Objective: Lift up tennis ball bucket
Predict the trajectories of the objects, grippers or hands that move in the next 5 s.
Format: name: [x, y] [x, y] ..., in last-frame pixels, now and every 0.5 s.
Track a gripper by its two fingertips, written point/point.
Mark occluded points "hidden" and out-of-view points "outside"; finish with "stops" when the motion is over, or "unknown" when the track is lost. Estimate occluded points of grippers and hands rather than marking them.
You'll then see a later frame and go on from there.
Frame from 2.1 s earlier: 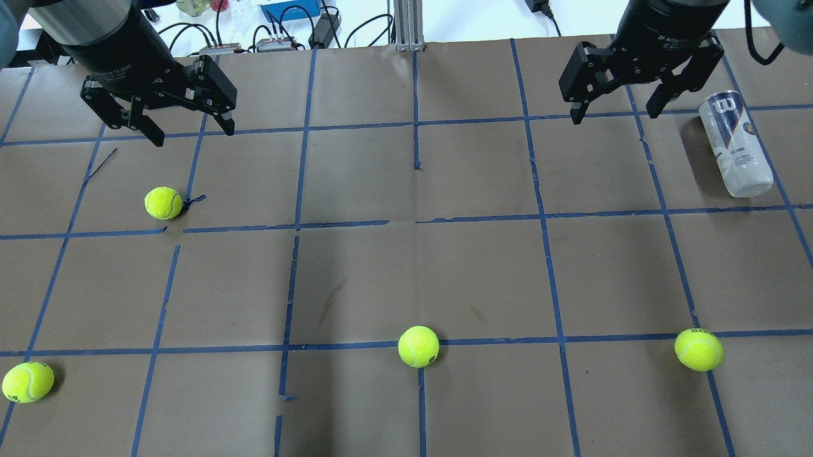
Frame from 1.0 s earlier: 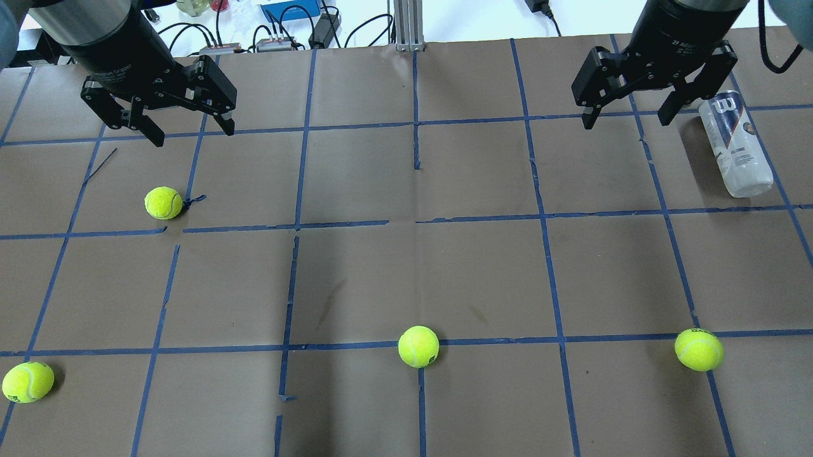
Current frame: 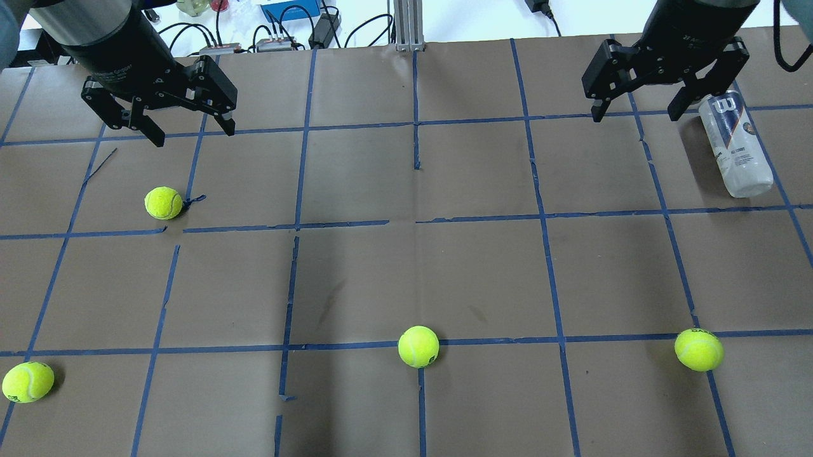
clear Wilson tennis ball can: [736, 143] [736, 143] [736, 143] [736, 143] [739, 144] [738, 140] [709, 126] [610, 119] [474, 131] [400, 161] [377, 190]
robot's right gripper: [599, 115]/[669, 115] [639, 91]/[703, 98] [681, 83]/[735, 88] [717, 98]/[766, 102] [721, 134]/[767, 138] [714, 150]/[758, 153] [699, 140]/[727, 137] [594, 120]/[618, 105] [455, 145]/[470, 121] [396, 189]/[400, 157] [384, 211]/[386, 181]

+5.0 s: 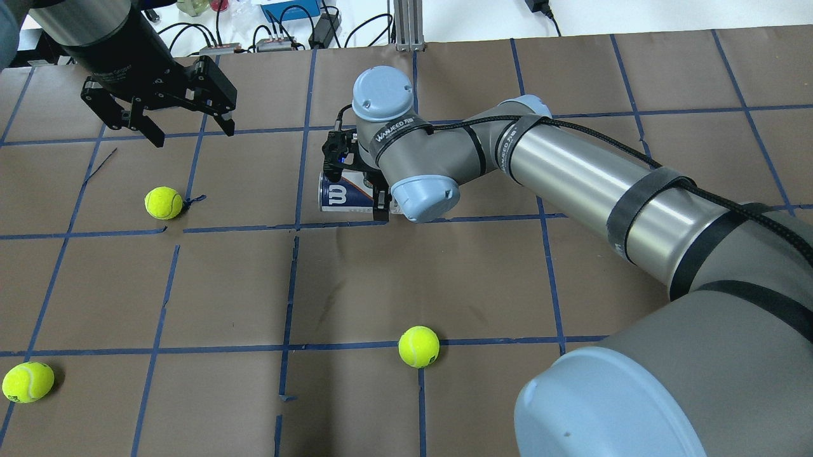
clear Wilson tennis ball can: [376, 192] [365, 208] [363, 211] [363, 211] [363, 211] [363, 211] [363, 211] [366, 210] [371, 208] [373, 181] [373, 144]
robot's left gripper: [165, 141]/[229, 131] [165, 142]/[229, 131] [161, 142]/[225, 131] [141, 154]/[198, 135] [208, 175]/[249, 152] [265, 187]/[291, 169] [303, 210]/[321, 193] [318, 216]/[334, 196] [332, 208]/[339, 200] [353, 175]/[355, 173] [360, 118]/[362, 115]
robot's right gripper: [383, 212]/[386, 183] [367, 229]/[373, 188] [399, 164]/[415, 121] [523, 100]/[558, 62] [554, 111]/[610, 91] [575, 121]/[645, 116] [583, 113]/[655, 110] stops

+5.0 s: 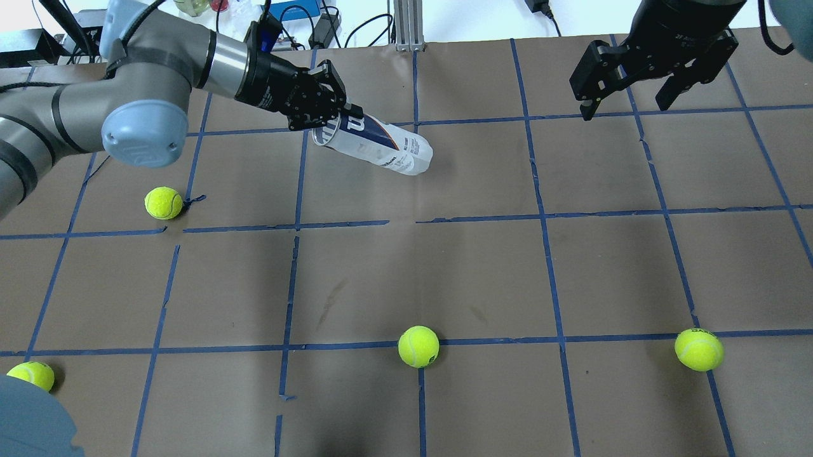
clear Wilson tennis ball can: [373, 142] [356, 128] [339, 114] [346, 122] [356, 132] [361, 131] stops
robot's left gripper: [359, 116]/[361, 113] [357, 85]/[359, 84] [353, 95]/[355, 96] [363, 105]/[365, 105] [363, 118]/[369, 119] [350, 115]/[377, 119] [319, 89]/[363, 95] [232, 100]/[293, 101] [167, 151]/[233, 146] [163, 160]/[227, 154] [155, 159]/[220, 155]

